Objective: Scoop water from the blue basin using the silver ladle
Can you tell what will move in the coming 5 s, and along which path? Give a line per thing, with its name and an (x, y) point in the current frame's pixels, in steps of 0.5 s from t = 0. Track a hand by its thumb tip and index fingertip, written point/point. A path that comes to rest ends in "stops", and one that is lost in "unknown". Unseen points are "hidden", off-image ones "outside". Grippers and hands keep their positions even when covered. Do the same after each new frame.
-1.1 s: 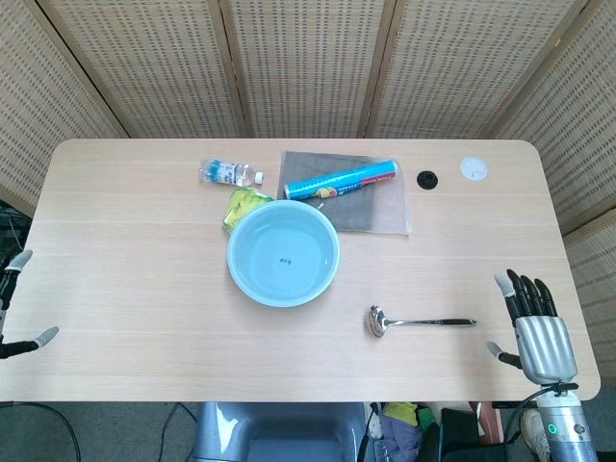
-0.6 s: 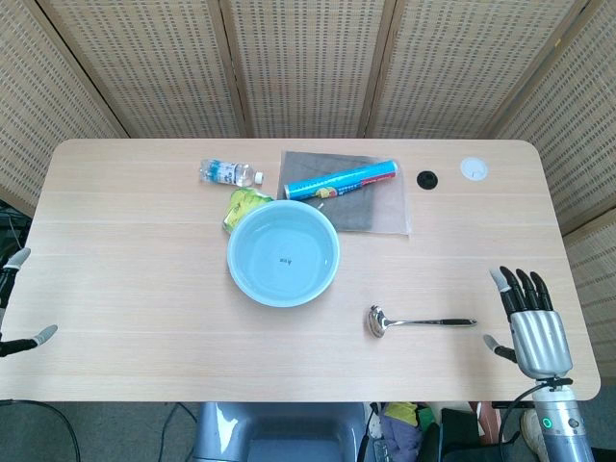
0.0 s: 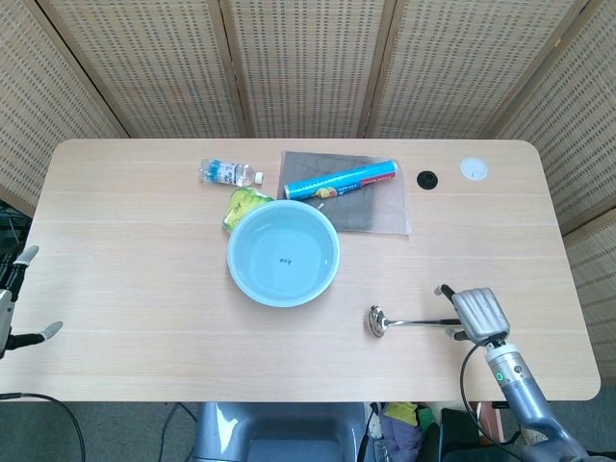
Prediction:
silver ladle: (422, 321) (422, 321) (424, 321) (424, 321) (424, 321) (425, 326) (426, 331) (428, 326) (440, 308) (443, 287) (412, 260)
right hand: (447, 329)/(436, 293) (447, 333)/(440, 311) (448, 327)/(445, 314) (450, 328)/(446, 316) (450, 327)/(446, 316) (450, 328)/(446, 319) (453, 331)/(448, 323) (457, 331)/(454, 323) (470, 323)/(470, 313) (474, 300)/(473, 291) (444, 266)/(442, 257)

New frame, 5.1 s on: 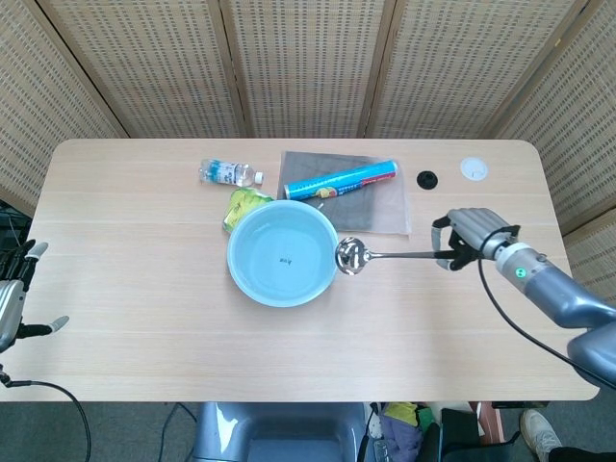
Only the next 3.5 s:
silver ladle: (406, 255) (336, 254) (321, 248) (326, 229) (333, 244) (335, 264) (337, 258) (337, 251)
right hand: (438, 260)/(436, 250) (362, 251)/(360, 243) (341, 245)/(338, 237) (339, 226)/(333, 217) (350, 237)/(344, 231) (353, 261)/(347, 253) (356, 259)/(354, 250) (357, 254)/(355, 245)

